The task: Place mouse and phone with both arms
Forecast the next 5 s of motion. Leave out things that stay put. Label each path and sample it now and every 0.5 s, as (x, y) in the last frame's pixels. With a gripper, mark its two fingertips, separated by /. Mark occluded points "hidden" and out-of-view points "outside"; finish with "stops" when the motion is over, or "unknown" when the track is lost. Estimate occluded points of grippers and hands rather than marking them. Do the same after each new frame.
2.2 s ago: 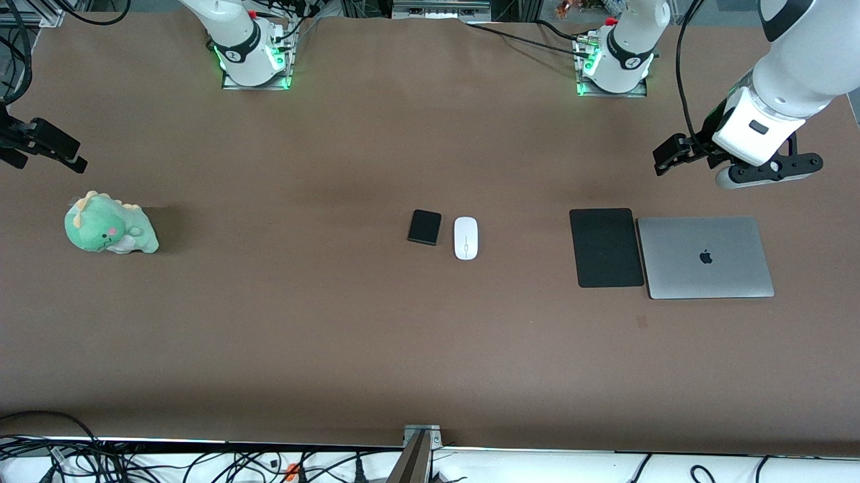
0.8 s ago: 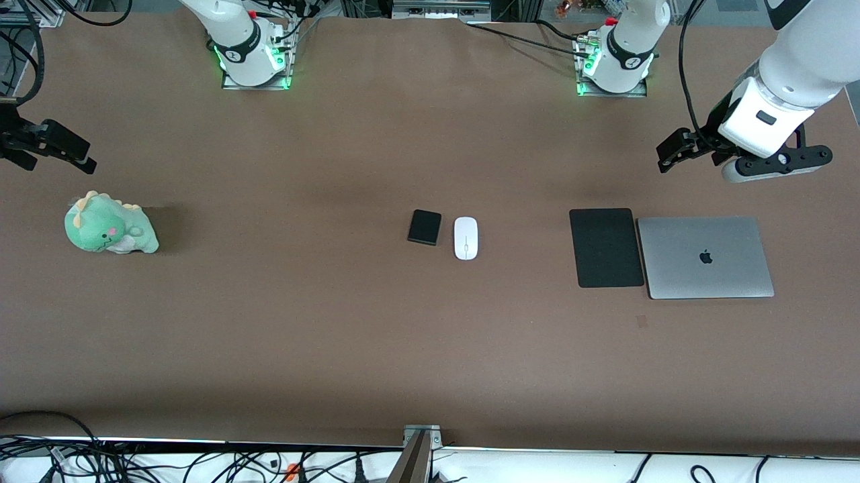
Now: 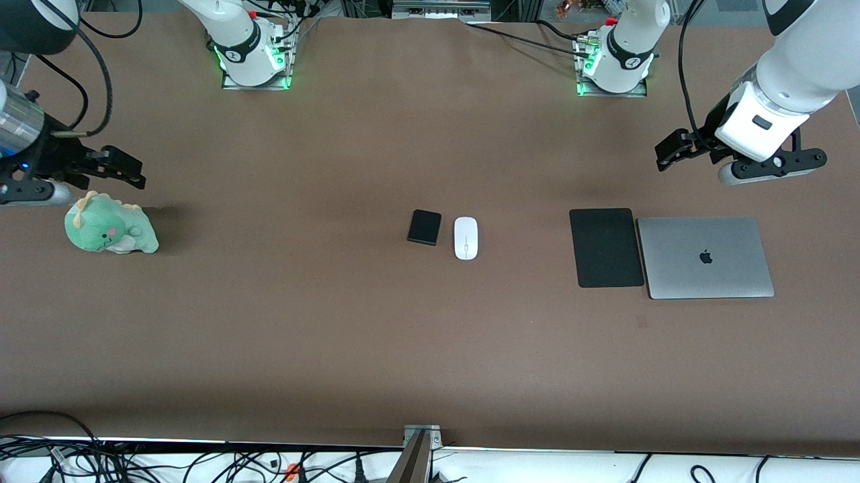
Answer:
robot's left gripper: (660, 166)/(709, 159) (659, 164)/(708, 157) (638, 174)/(686, 169) (591, 201)/(634, 200) (582, 204)/(625, 202) (581, 205)/(624, 203) (560, 202)/(602, 201) (551, 209)/(592, 208) stops
robot's right gripper: (88, 185)/(140, 184) (122, 207)/(171, 205) (170, 228)/(216, 229) (245, 239)/(286, 245) (253, 245)/(293, 253) (257, 244)/(296, 253) (261, 243)/(301, 252) (281, 239)/(320, 249) (282, 239)/(321, 250) (338, 233)/(374, 245) (385, 225)/(420, 232)

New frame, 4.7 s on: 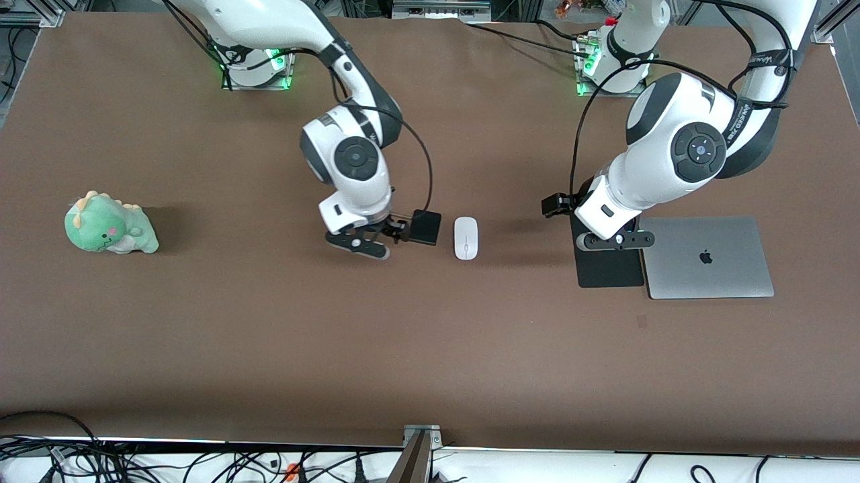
small black phone: (425, 227) (425, 227) (425, 227) (425, 227) (425, 227) (409, 240) (356, 268) (259, 278) (199, 255) (191, 243) (199, 244)
robot's left gripper: (548, 213)/(588, 212) (547, 213)/(588, 212) (547, 213)/(588, 212) (547, 213)/(587, 212) (546, 213)/(586, 212) (532, 212)/(572, 211) (486, 217)/(523, 215) (458, 216)/(493, 218) (447, 222)/(481, 225) (448, 229)/(482, 231) (450, 238)/(478, 240)
robot's right gripper: (358, 230)/(393, 241) (393, 226)/(429, 232) (405, 231)/(439, 234) (409, 232)/(442, 235) (412, 236)/(440, 238) (398, 240)/(427, 243) (339, 273)/(370, 269) (235, 288)/(268, 286) (182, 258)/(213, 258) stops

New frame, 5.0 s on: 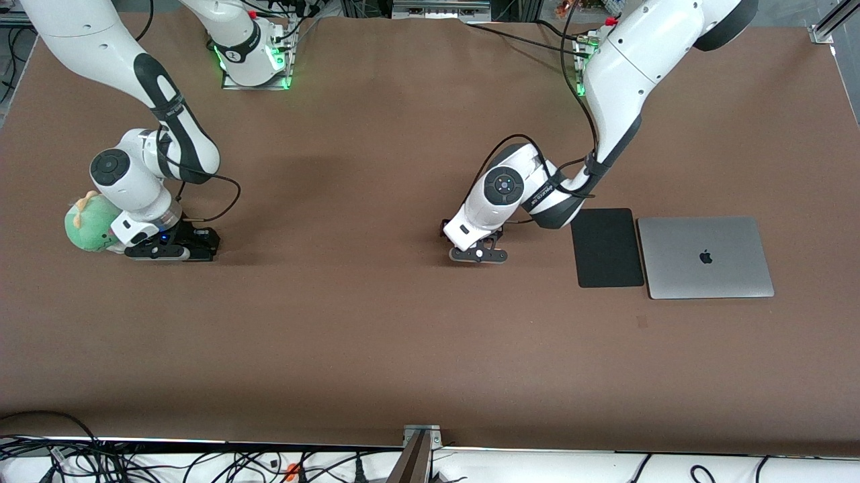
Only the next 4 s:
robot's left gripper: (449, 238)/(478, 239) (453, 239)/(476, 241) (468, 247)/(490, 247) (538, 260)/(561, 261) (595, 250)/(618, 251) (600, 248)/(625, 250) (630, 240)/(672, 243) (682, 215)/(733, 213) (691, 195)/(748, 193)
robot's right gripper: (181, 252)/(211, 252) (175, 254)/(210, 253) (139, 247)/(178, 246) (100, 229)/(145, 227) (57, 195)/(108, 191) (42, 181)/(95, 177) (27, 173)/(81, 171) (13, 178)/(71, 177) (22, 180)/(80, 179)

